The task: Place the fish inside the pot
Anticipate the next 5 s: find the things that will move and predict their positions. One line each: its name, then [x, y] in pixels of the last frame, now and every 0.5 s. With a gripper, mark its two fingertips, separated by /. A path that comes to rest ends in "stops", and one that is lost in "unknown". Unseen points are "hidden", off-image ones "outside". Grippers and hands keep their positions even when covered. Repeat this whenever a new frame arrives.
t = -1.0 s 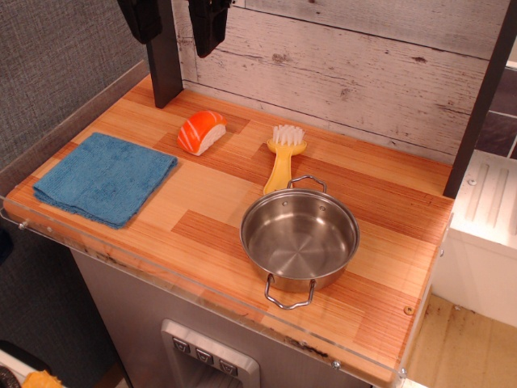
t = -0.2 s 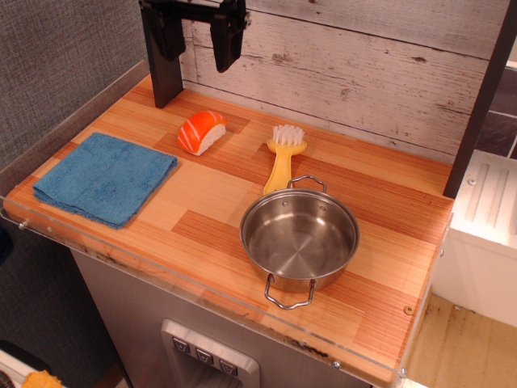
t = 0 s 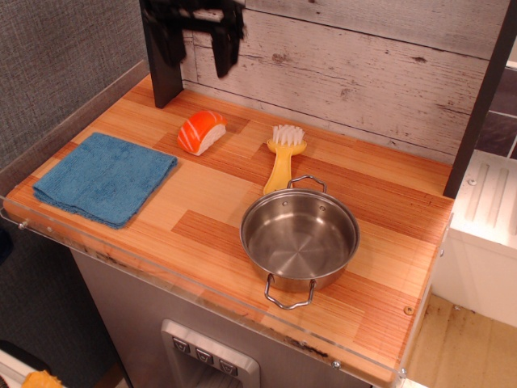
salmon sushi piece: [201, 133] [201, 133] [186, 127] [149, 114] [112, 101] [124, 115] [204, 161] [251, 207] [283, 243] [296, 243] [296, 243]
black robot gripper: [174, 65]/[222, 76] [184, 110]/[227, 121] [166, 125]/[206, 138] [129, 117]/[168, 131] [93, 110]/[129, 123] [106, 126]/[142, 140] [185, 171]/[222, 188] [229, 201]/[269, 224] [256, 213]/[302, 241] [214, 162]/[269, 185] [173, 116]/[227, 132]

